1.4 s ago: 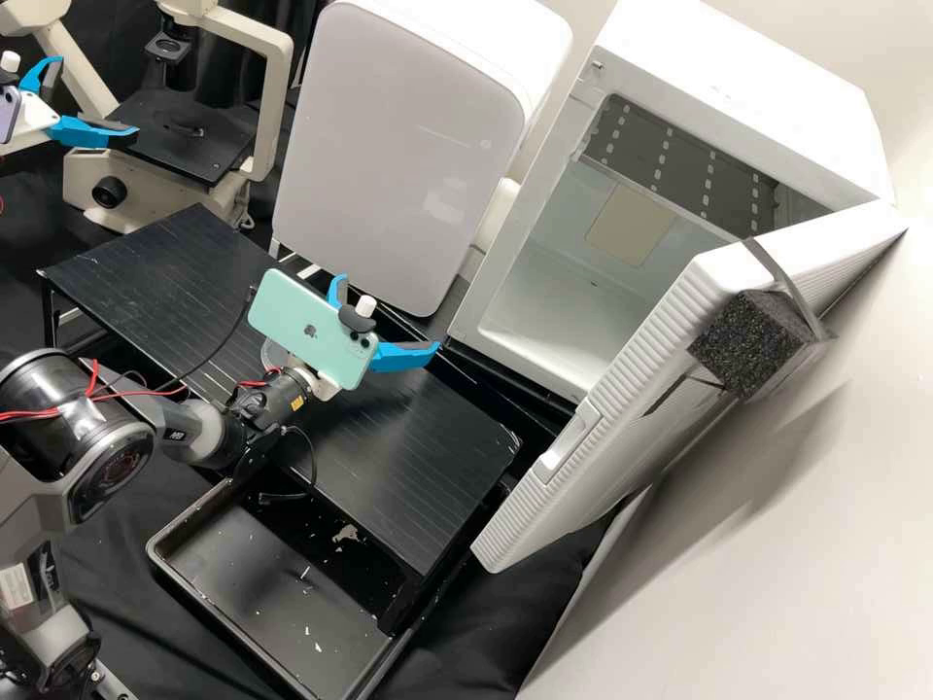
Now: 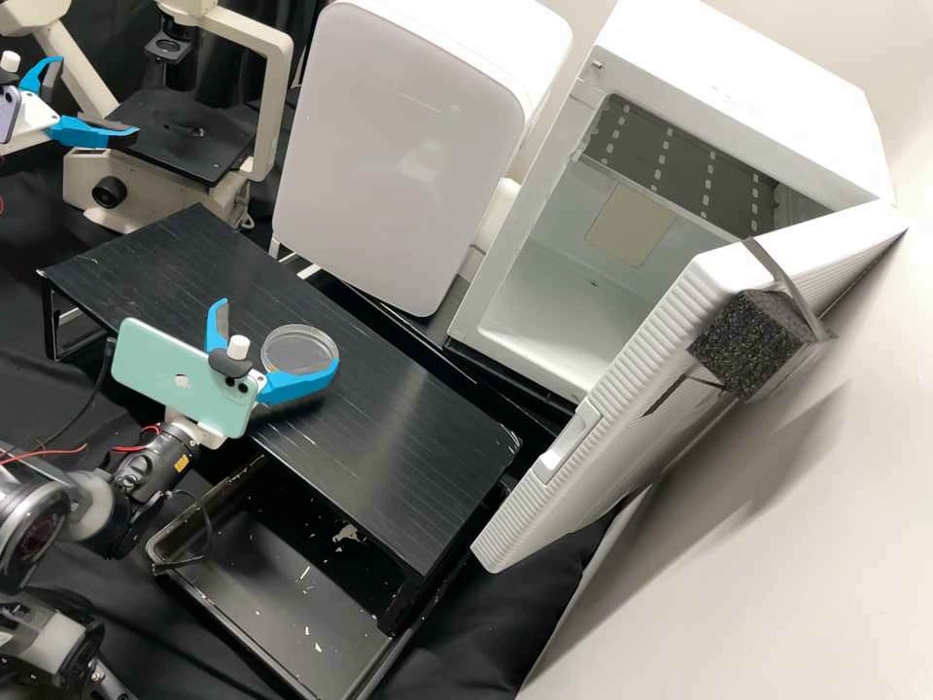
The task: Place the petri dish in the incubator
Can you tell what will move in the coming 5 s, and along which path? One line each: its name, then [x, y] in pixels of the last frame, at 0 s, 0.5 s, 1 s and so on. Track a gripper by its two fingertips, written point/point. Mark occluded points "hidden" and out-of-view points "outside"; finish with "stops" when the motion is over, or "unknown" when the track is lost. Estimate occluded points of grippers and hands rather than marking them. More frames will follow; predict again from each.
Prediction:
clear petri dish: [300, 354] [300, 354] [300, 354] [306, 357] [310, 358] [313, 359] [408, 383] [503, 407] [544, 366] [569, 349] [572, 340]
robot's right gripper: [335, 364]/[224, 303] [347, 387]/[245, 323] [365, 393]/[271, 329] [355, 380]/[282, 331] [357, 381]/[284, 331] [356, 381]/[283, 331] [428, 416]/[363, 350] [533, 441]/[480, 367] [578, 397]/[521, 326] [611, 377]/[554, 314] [620, 367]/[565, 306]

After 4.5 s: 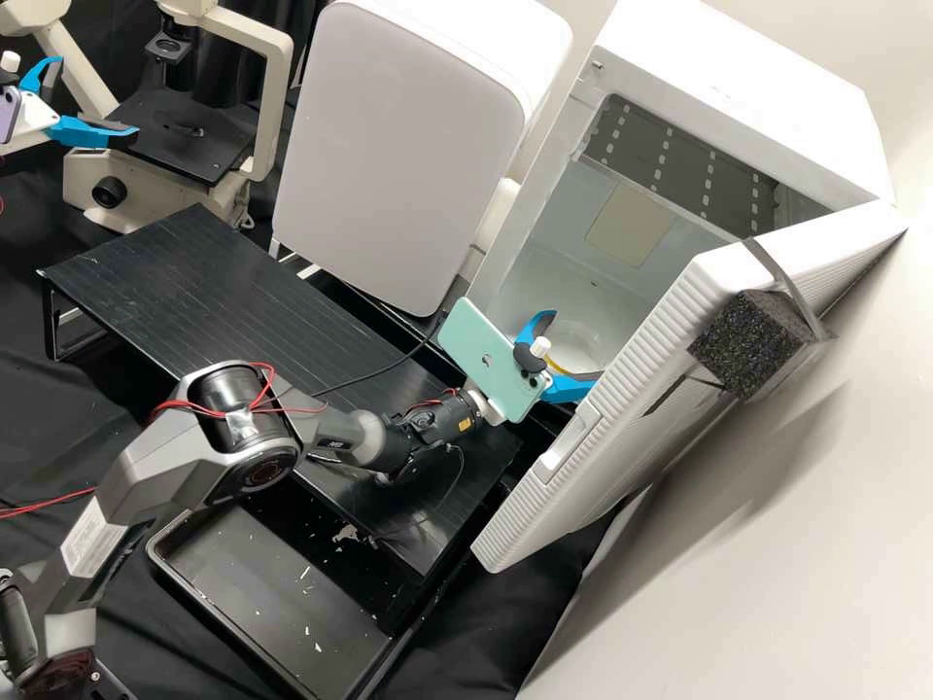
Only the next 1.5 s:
robot's right gripper: [611, 377]/[554, 314] [620, 367]/[565, 306] [621, 377]/[547, 296] [614, 390]/[541, 307]

